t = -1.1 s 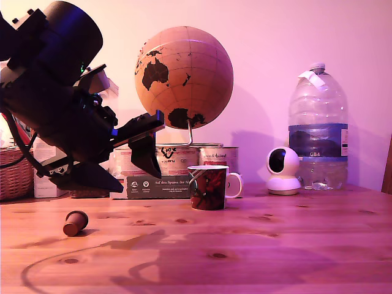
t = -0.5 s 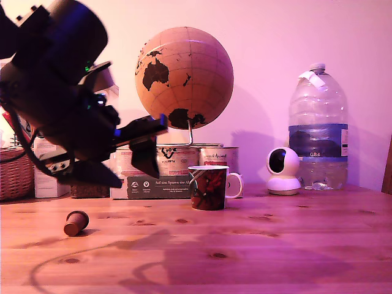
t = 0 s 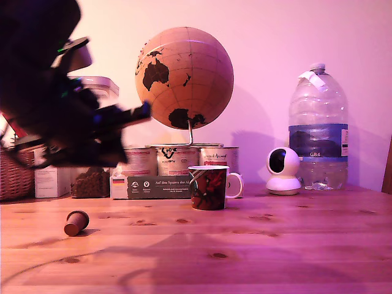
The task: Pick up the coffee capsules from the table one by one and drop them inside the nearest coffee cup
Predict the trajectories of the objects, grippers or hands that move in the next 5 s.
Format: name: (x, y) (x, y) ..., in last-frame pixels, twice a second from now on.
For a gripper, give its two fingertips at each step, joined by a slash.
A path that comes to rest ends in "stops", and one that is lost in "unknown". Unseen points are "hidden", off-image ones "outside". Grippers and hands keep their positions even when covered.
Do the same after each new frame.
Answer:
gripper: (119, 166)/(127, 164) (70, 166)/(71, 166) (35, 191)/(36, 190) (28, 191)/(44, 189) (20, 191)/(70, 183) (33, 197)/(81, 187) (26, 207)/(72, 198) (35, 226)/(79, 221) (51, 228)/(92, 225) (64, 231)/(102, 229) (73, 229)/(109, 226)

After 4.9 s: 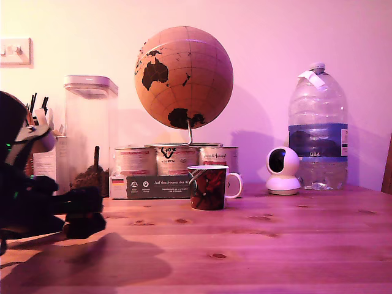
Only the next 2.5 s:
gripper: (72, 229)/(107, 226) (84, 229)/(101, 228) (87, 227)/(98, 227) (100, 194)/(110, 193) (113, 113)/(122, 110) (126, 126)/(134, 123)

